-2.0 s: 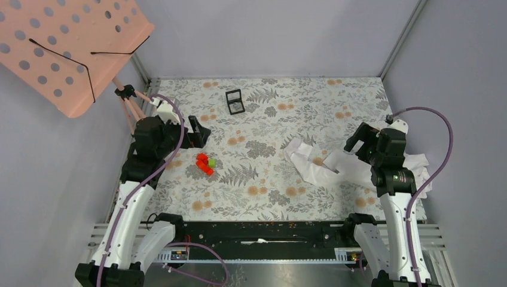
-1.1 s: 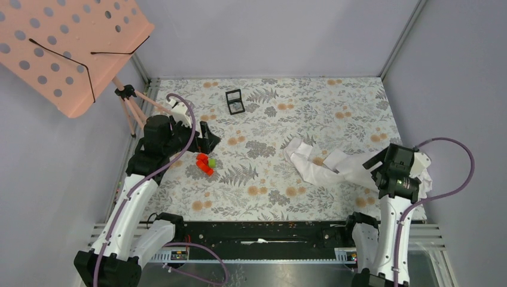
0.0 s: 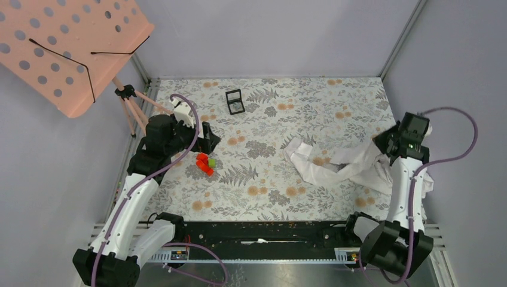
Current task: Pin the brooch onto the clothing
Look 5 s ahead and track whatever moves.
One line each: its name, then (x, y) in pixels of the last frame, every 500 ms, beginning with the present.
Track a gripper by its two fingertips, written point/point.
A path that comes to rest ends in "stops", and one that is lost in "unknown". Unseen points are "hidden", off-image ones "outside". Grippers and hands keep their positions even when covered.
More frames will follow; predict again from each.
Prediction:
white shirt: (364, 165) (339, 138) (303, 135) (299, 155) (300, 157) (306, 158) (301, 146) (287, 115) (270, 113) (278, 152) (284, 165)
robot's left gripper: (199, 132)/(220, 138) (207, 122)/(226, 132) (217, 121)/(230, 132) (222, 137)/(237, 136) (244, 152)/(253, 148) (255, 149)/(263, 145) (259, 142)/(259, 142) (215, 71)/(216, 71) (178, 56)/(179, 57) (254, 71)/(254, 71) (266, 99)/(282, 100)
robot's right gripper: (374, 140)/(374, 140) (301, 77)/(301, 77) (279, 91)/(279, 91) (324, 162)/(324, 162) (325, 179)/(325, 179) (334, 177)/(334, 177) (339, 163)/(339, 163) (377, 91)/(377, 91) (429, 69)/(429, 69) (399, 72)/(399, 72) (373, 98)/(384, 104)

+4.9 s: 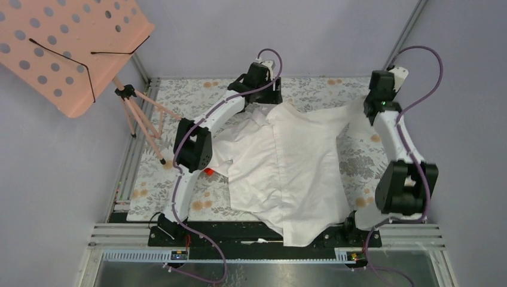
white shirt: (284, 165) (283, 166) (283, 166) (283, 166) (283, 166) (283, 166) (283, 166) (283, 166) (276, 166) (269, 166) (268, 166)
robot's left gripper: (268, 99)/(281, 100) (253, 112)/(273, 113) (220, 135)/(237, 130) (217, 137)/(235, 131) (230, 139)/(246, 136) (225, 144)/(225, 144) (221, 139)/(231, 136) (236, 147)/(252, 150) (231, 149)/(231, 149) (221, 147)/(221, 147) (222, 145)/(222, 145)
robot's right gripper: (375, 100)/(383, 103) (355, 121)/(374, 131) (352, 138)/(368, 143) (351, 136)/(364, 140) (346, 136)/(362, 141) (345, 138)/(362, 145) (337, 139)/(354, 145) (339, 136)/(356, 141) (342, 138)/(359, 143) (342, 131)/(359, 135) (344, 128)/(355, 130)

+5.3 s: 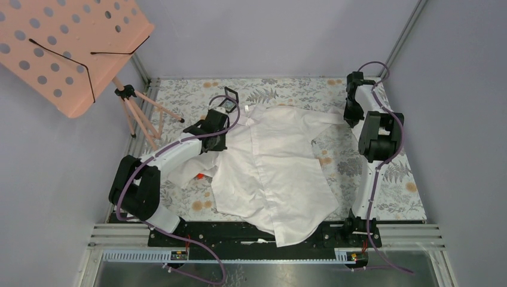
white shirt: (268, 166) (266, 168) (265, 169) (265, 169) (265, 170) (265, 170) (265, 170) (263, 166) (255, 160) (249, 163) (249, 163)
robot's left gripper: (220, 146)/(220, 146) (214, 147)/(215, 147) (212, 147)/(212, 147) (207, 136)/(226, 133) (236, 116)/(254, 114) (247, 115)/(264, 112) (259, 118)/(260, 117) (250, 112)/(250, 112) (219, 94)/(219, 94) (208, 109)/(208, 109) (208, 112)/(208, 112)
robot's right gripper: (353, 127)/(353, 127) (386, 120)/(386, 120) (392, 133)/(401, 134) (347, 128)/(367, 131) (324, 132)/(341, 135) (320, 135)/(336, 139) (323, 141)/(327, 143) (329, 132)/(330, 132) (330, 131)/(333, 131) (305, 147)/(321, 149) (296, 140)/(310, 141)

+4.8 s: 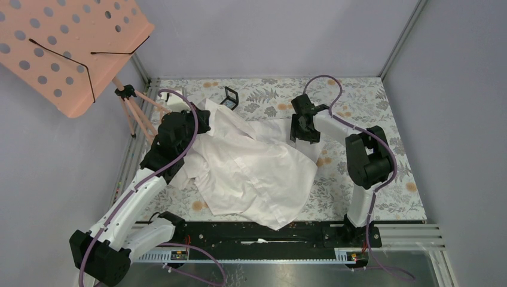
white shirt: (249, 163) (249, 163) (250, 162) (248, 169) (248, 170) (248, 170) (248, 170) (248, 169) (240, 154) (241, 141) (247, 144)
robot's left gripper: (208, 111)/(208, 111) (207, 113)/(207, 112) (196, 110)/(197, 110) (201, 112)/(202, 112) (211, 116)/(211, 116) (211, 116)/(211, 116) (210, 114)/(211, 114) (205, 113)/(206, 113) (189, 94)/(190, 94) (177, 83)/(177, 83) (205, 79)/(205, 79)
robot's right gripper: (296, 141)/(311, 142) (300, 143)/(305, 144) (334, 124)/(334, 124) (347, 135)/(367, 143) (276, 163)/(292, 155) (267, 178)/(282, 167) (265, 174)/(279, 165) (291, 163)/(291, 163) (323, 115)/(323, 115) (354, 99)/(354, 99) (360, 104)/(360, 104)

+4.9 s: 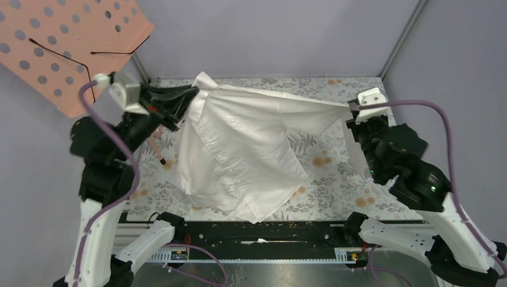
white shirt: (246, 143) (260, 156) (265, 158) (265, 159) (265, 159) (265, 159) (265, 159) (265, 159) (265, 159) (268, 158) (271, 158)
robot's left gripper: (197, 84)/(198, 84) (249, 95)/(249, 95) (245, 89)/(264, 93) (247, 125)/(265, 128) (239, 146)/(257, 147) (238, 145)/(256, 146) (234, 142)/(252, 142) (229, 140)/(248, 140) (228, 140)/(246, 140) (226, 143)/(244, 141) (223, 144)/(241, 141)
robot's right gripper: (359, 104)/(359, 104) (351, 116)/(351, 116) (341, 106)/(363, 105) (321, 154)/(342, 156) (308, 164)/(320, 165) (309, 161)/(318, 162) (309, 164)/(317, 166) (308, 165)/(310, 165) (327, 155)/(327, 155) (387, 145)/(387, 145) (406, 132)/(415, 138)

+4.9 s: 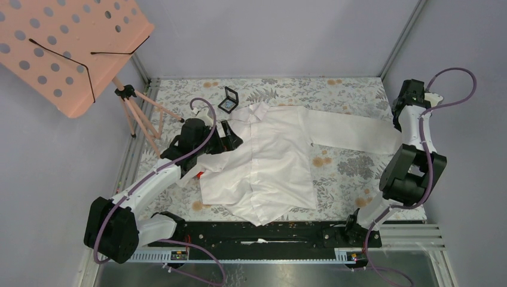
robot's left gripper: (223, 144)/(241, 140) (210, 148)/(228, 141) (208, 151)/(226, 143) (207, 149)/(226, 140) (207, 150)/(226, 141) (207, 150)/(226, 141) (207, 149)/(226, 141) (206, 147)/(225, 138) stops
robot's right gripper: (407, 134)/(412, 137) (376, 124)/(397, 136) (304, 180)/(320, 185) (305, 187)/(312, 190) (308, 187)/(315, 189) (309, 192)/(313, 193) (309, 176)/(309, 176) (294, 141)/(299, 142) (308, 161)/(324, 164) (309, 175)/(321, 179) (310, 170)/(314, 171)

